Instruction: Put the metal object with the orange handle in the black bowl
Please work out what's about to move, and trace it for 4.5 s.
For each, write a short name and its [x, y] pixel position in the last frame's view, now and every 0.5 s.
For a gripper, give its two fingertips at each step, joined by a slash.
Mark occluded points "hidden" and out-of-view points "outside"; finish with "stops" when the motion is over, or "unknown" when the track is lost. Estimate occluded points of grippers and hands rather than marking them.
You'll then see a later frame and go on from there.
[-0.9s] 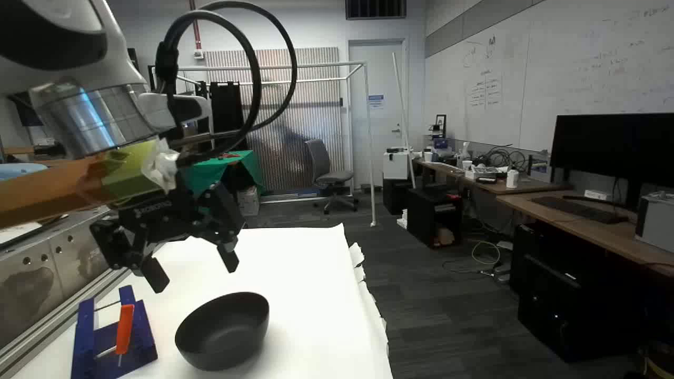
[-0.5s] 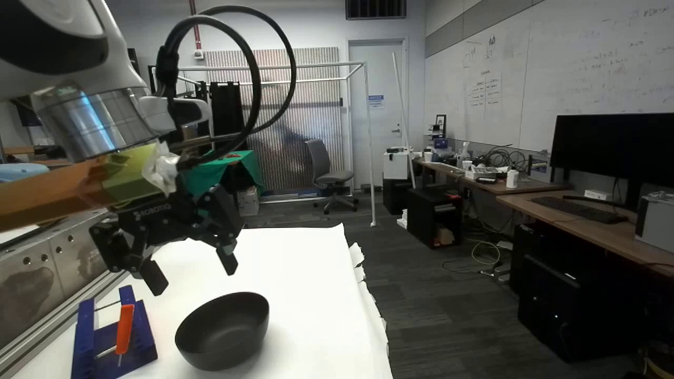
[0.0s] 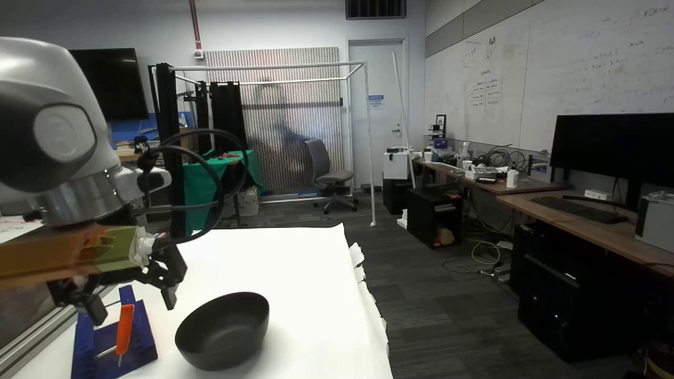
orange-handled metal hex key: [123, 331] [123, 331] [122, 331] [123, 328] [141, 313] [169, 290] [196, 268] [212, 294] [203, 336] [204, 354]
blue tool rack: [113, 337] [113, 337] [113, 337] [118, 336] [123, 334] [126, 331] [130, 328] stops
gripper: [170, 305]/[105, 320] [154, 321]/[92, 332] [139, 332]/[100, 338] [130, 331]/[117, 333] [141, 318]/[129, 320] [149, 305]/[136, 307] [201, 269]/[190, 272] [223, 292]/[212, 296] [217, 326]/[199, 332] [224, 311]/[179, 319]

